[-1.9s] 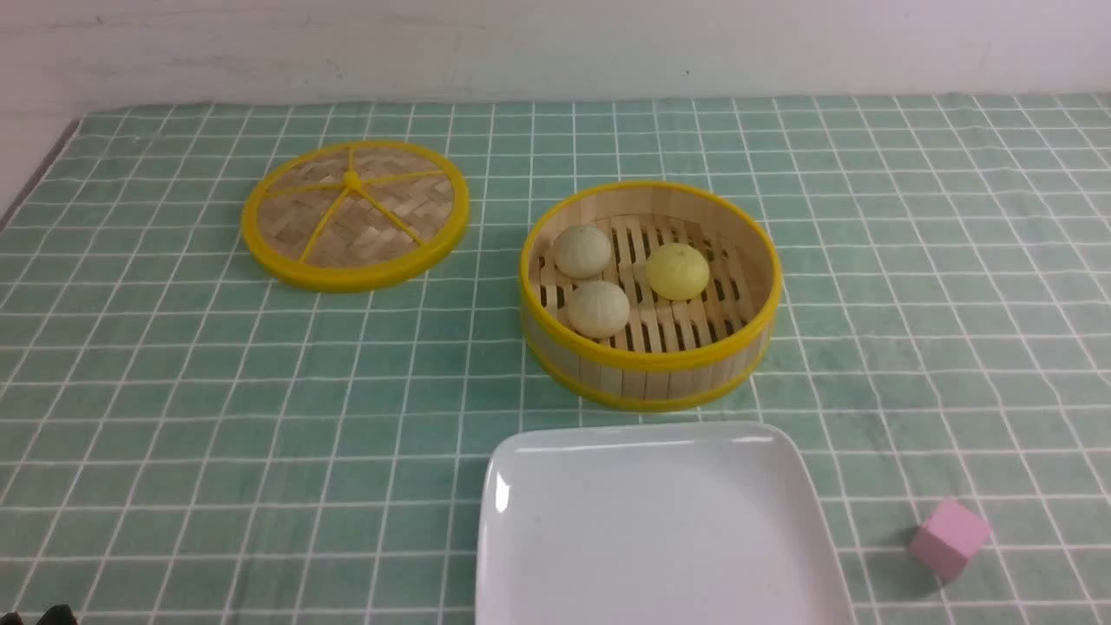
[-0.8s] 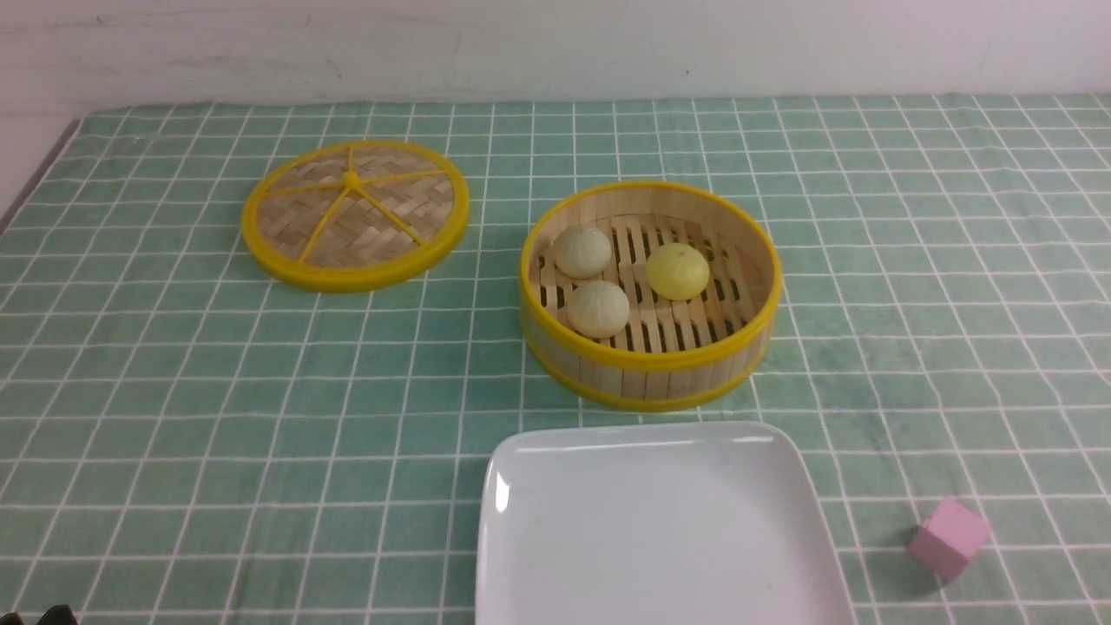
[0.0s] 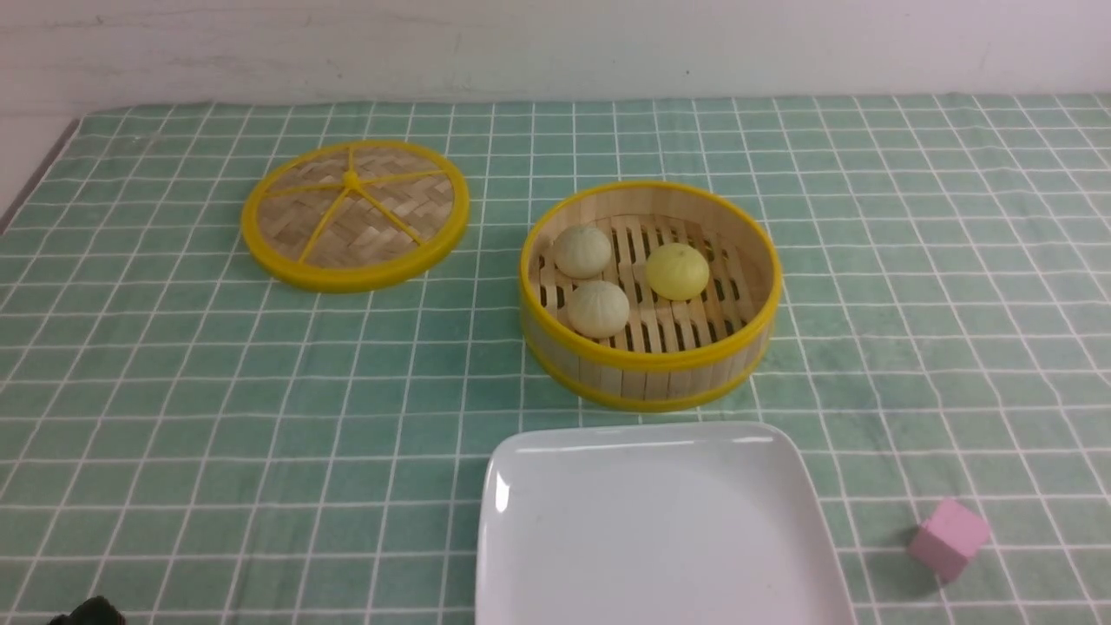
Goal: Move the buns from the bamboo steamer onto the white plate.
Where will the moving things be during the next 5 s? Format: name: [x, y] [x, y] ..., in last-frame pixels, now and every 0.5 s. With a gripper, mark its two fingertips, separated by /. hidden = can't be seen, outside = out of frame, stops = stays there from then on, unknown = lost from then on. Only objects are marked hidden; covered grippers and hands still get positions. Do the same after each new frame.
yellow bun: [677, 271] [677, 271] [677, 271] [677, 271] [678, 272] [678, 272] [711, 301] [727, 449] [726, 538] [729, 543] [732, 548]
robot's left gripper: outside/[95, 619] [141, 616]/[144, 587] [109, 527]/[109, 527] [226, 584]/[226, 584] [239, 557]/[241, 557] [237, 545]/[243, 543] [236, 545]/[244, 542] [234, 546]/[245, 542] [233, 546]/[247, 541] [306, 425]/[306, 425] [573, 321]/[584, 321]
robot's right gripper: outside outside outside [965, 478]/[967, 479] [724, 322]/[735, 322] [668, 267]/[705, 261] [712, 226]/[715, 226] [724, 517]/[729, 514] [723, 484]/[772, 456] outside outside

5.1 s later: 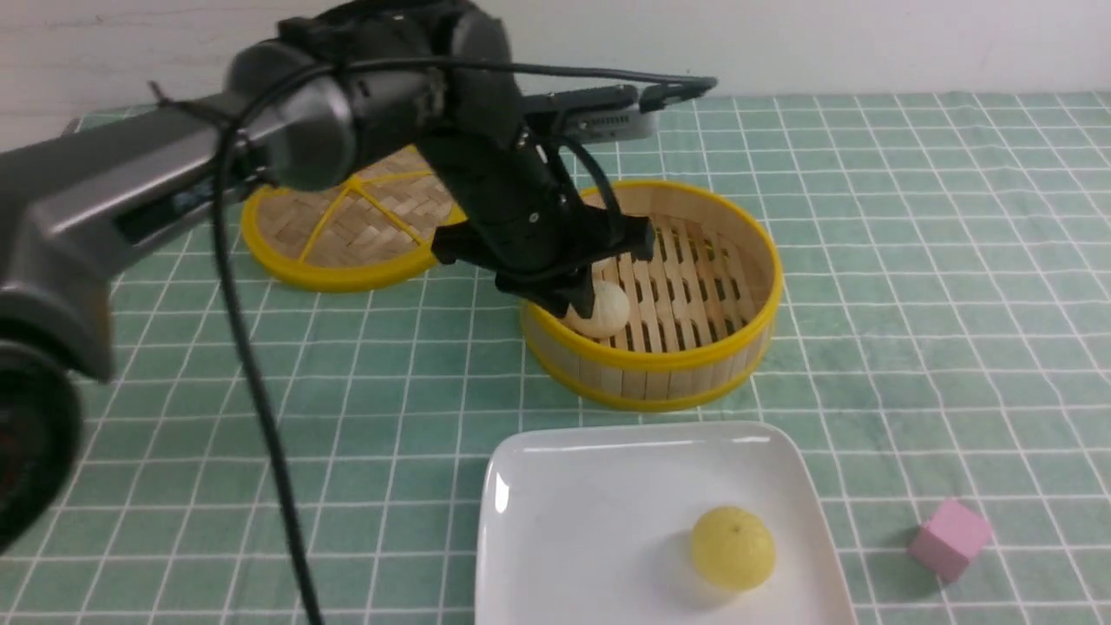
white bun: [597, 307] [598, 307] [605, 270] [623, 177] [654, 457] [651, 462] [647, 468] stops
white bun: hidden [581, 250] hidden [581, 250] hidden hidden [581, 250] [597, 219] [622, 168] [620, 81] [558, 475]
robot's left gripper: [571, 305]/[594, 305] [585, 286]/[624, 291] [624, 280]/[627, 280] [618, 226]/[622, 227] [657, 438]/[664, 440] [636, 430]/[691, 442] [600, 223]/[601, 223] [587, 219]/[615, 221] [580, 252]/[608, 257] [609, 58]/[613, 59] [532, 503]/[537, 504]

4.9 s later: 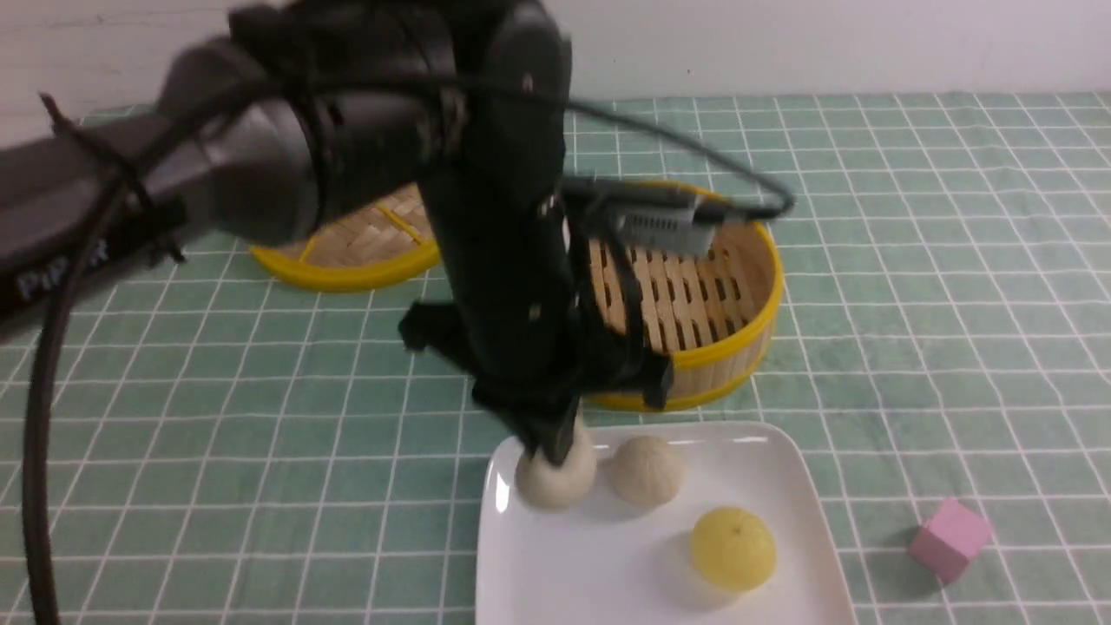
white bun: [555, 465] [566, 514] [573, 547] stops
robot's left gripper: [553, 438]/[557, 440] [561, 502]/[574, 505] [553, 439]/[617, 455] [555, 424]/[609, 438] [570, 426]/[584, 430] [566, 420]/[566, 420] [564, 404]/[564, 404] [444, 285]/[446, 286] [169, 358]/[170, 358] [247, 407]/[249, 408] [254, 514]/[258, 515]

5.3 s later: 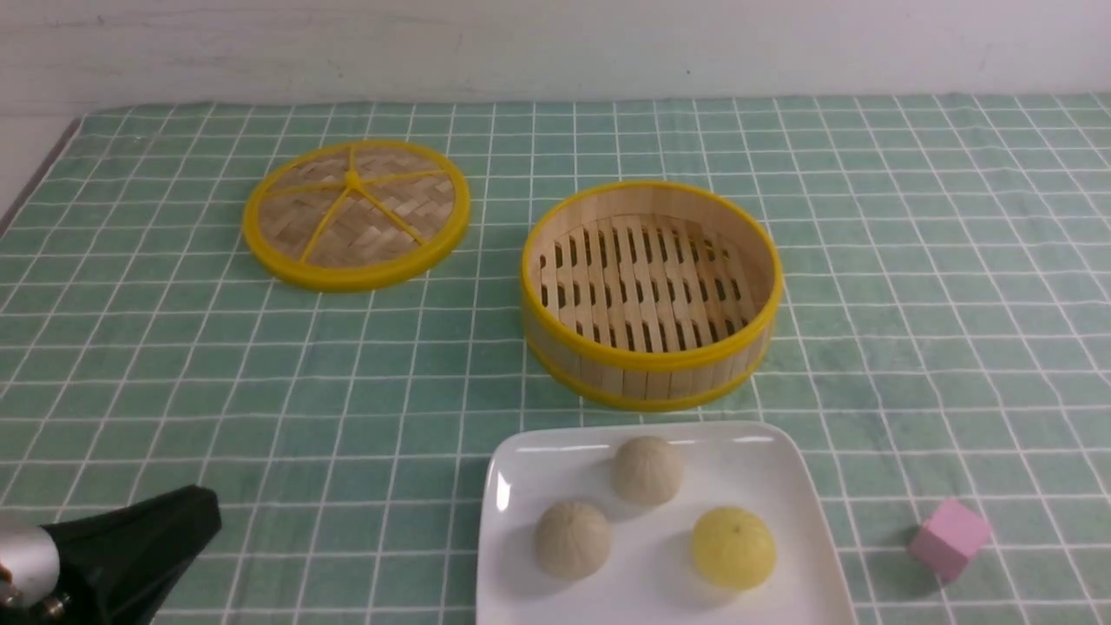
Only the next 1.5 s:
robot's left gripper: [216, 510]/[222, 512] [57, 606]/[66, 605] outside outside

